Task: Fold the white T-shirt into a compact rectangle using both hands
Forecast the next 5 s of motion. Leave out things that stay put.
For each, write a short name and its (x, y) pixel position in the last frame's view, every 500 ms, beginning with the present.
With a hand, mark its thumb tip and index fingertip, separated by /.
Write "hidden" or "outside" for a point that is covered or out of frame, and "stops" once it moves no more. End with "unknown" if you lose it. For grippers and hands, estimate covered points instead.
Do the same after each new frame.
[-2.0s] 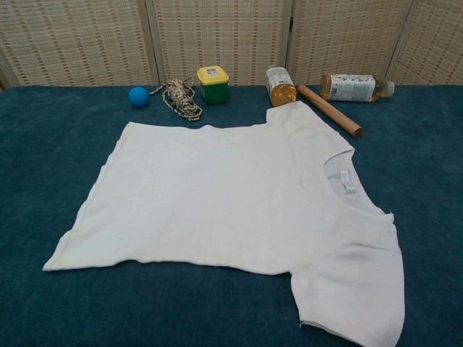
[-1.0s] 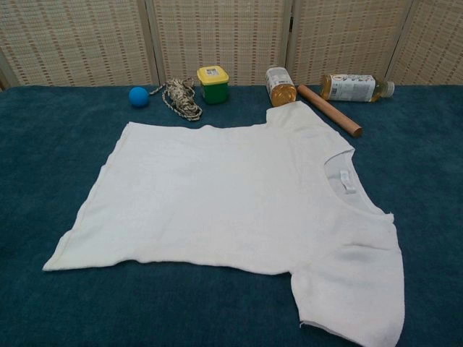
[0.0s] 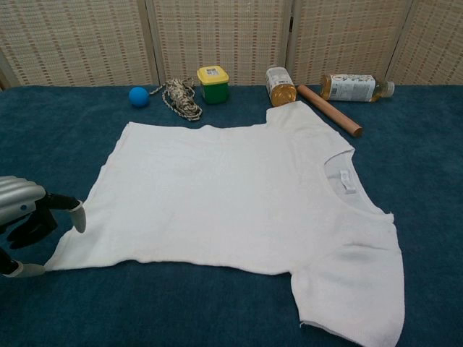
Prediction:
left robot hand: (43, 270)/(82, 231) (54, 273)/(88, 239) (61, 270)/(92, 236) (68, 258)/(91, 234) (72, 249)/(86, 235) (74, 245)/(80, 241) (70, 244)/(74, 242) (67, 247)/(72, 244) (62, 249)/(67, 246) stops
right robot hand: outside outside outside outside outside outside outside (462, 239)/(454, 210) (438, 273)/(419, 247) (413, 283)/(398, 256) (395, 278)/(381, 256)

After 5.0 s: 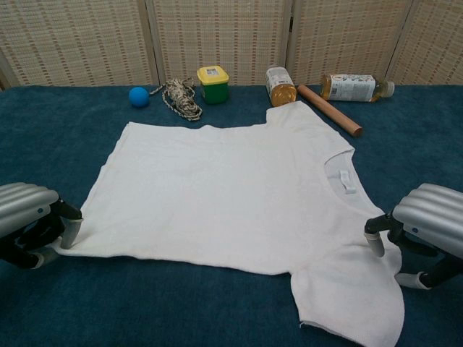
white T-shirt: (242, 207) (242, 207) (242, 207) (242, 207) (242, 207) (243, 207) (249, 215) (250, 245) (238, 265) stops
left robot hand: (59, 251)/(64, 248) (58, 252)/(64, 249) (58, 252)/(63, 250) (58, 253)/(63, 250) (53, 250)/(58, 246) (37, 244)/(43, 239) (6, 243)/(11, 237) outside outside outside outside
right robot hand: (395, 278)/(381, 256) (393, 276)/(385, 263) (387, 269)/(382, 263) (385, 264)/(372, 257) (388, 256)/(377, 254) (406, 242)/(397, 243) (446, 237)/(432, 240) outside outside outside outside

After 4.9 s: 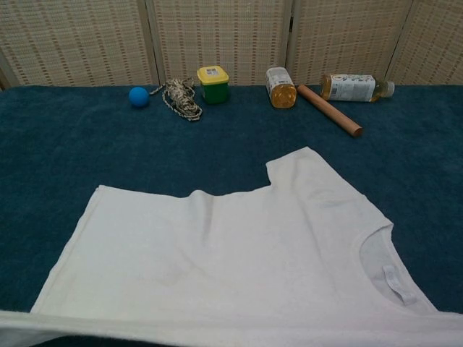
white T-shirt: (236, 267) (242, 265) (246, 256) (247, 249) (247, 247) (246, 244) (245, 243) (245, 242) (243, 240) (241, 237) (239, 237)
left robot hand: outside (11, 249)/(13, 243) (54, 217)/(57, 213) (76, 202)/(79, 197) (89, 196)/(94, 191) (91, 194)/(95, 189) (89, 191)/(96, 185) (87, 189)/(103, 173) (85, 184)/(105, 164) (79, 177)/(97, 158) (69, 176)/(88, 156)
right robot hand: outside outside (443, 218)/(435, 231) (412, 202)/(405, 214) (406, 194)/(399, 207) (397, 189)/(390, 201) (388, 170)/(382, 181) (385, 162)/(379, 173) (382, 152)/(376, 163) (381, 143)/(374, 153) (372, 149)/(366, 158)

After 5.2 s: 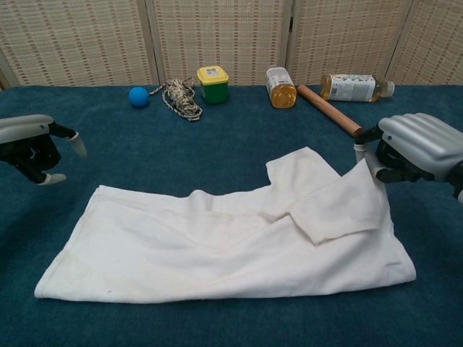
left robot hand: (66, 177)/(85, 157) (59, 174)/(78, 153) (54, 170)/(74, 149) (54, 171)/(73, 153) (55, 181)/(74, 162) (52, 185)/(71, 166) (50, 185)/(70, 166) (46, 184)/(66, 164) (40, 188)/(60, 167) (36, 190)/(56, 171) (32, 191)/(53, 170)
right robot hand: (366, 154)/(361, 163) (356, 178)/(338, 141) (366, 163)/(347, 117) (382, 162)/(363, 134) (386, 228)/(362, 196) (377, 237)/(356, 211) (362, 224)/(353, 214) (340, 175)/(337, 166) (328, 158)/(328, 151) (317, 153)/(318, 147) (312, 149)/(306, 138)

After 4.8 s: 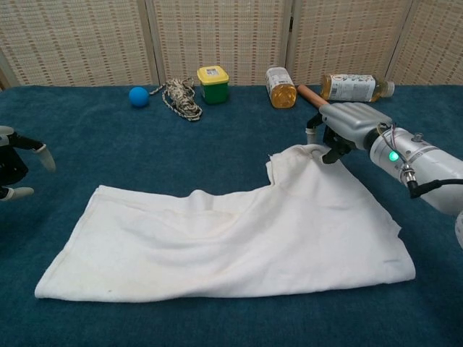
white T-shirt: (234, 235) (234, 236) (234, 236) (234, 237) (234, 237) (233, 239) (229, 243) stops
left robot hand: (33, 191)/(54, 171) (31, 191)/(51, 170) (33, 193)/(53, 173) (33, 195)/(53, 174) (33, 195)/(53, 175) (34, 194)/(54, 173) (36, 197)/(57, 176) (39, 196)/(60, 176) (54, 185)/(74, 166) (76, 187)/(95, 171) (97, 203)/(116, 190)
right robot hand: (313, 152)/(312, 145) (310, 145)/(297, 126) (313, 163)/(298, 145) (309, 165)/(303, 152) (316, 165)/(312, 154) (336, 180)/(331, 167) (363, 213)/(352, 199) (383, 217)/(363, 205) (424, 168)/(398, 154) (454, 140)/(426, 125) (462, 145)/(441, 127)

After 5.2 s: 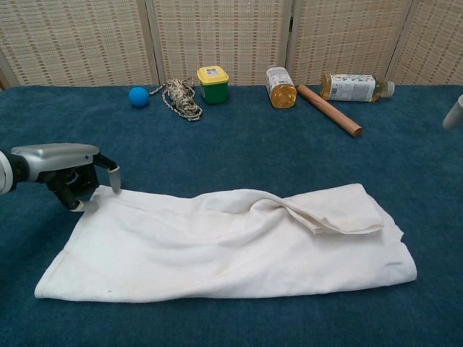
left robot hand: (98, 206)/(116, 193) (103, 210)/(120, 199) (106, 206)/(122, 199) (110, 203)/(120, 199) (110, 199)/(117, 197) (105, 187)/(112, 186) (102, 181)/(111, 176) (85, 191)/(110, 162) (76, 199)/(100, 176) (71, 213)/(98, 191) (70, 228)/(99, 209)
right robot hand: (462, 146)/(446, 128) (462, 148)/(453, 129) (462, 150)/(459, 130) outside outside outside outside outside outside outside outside

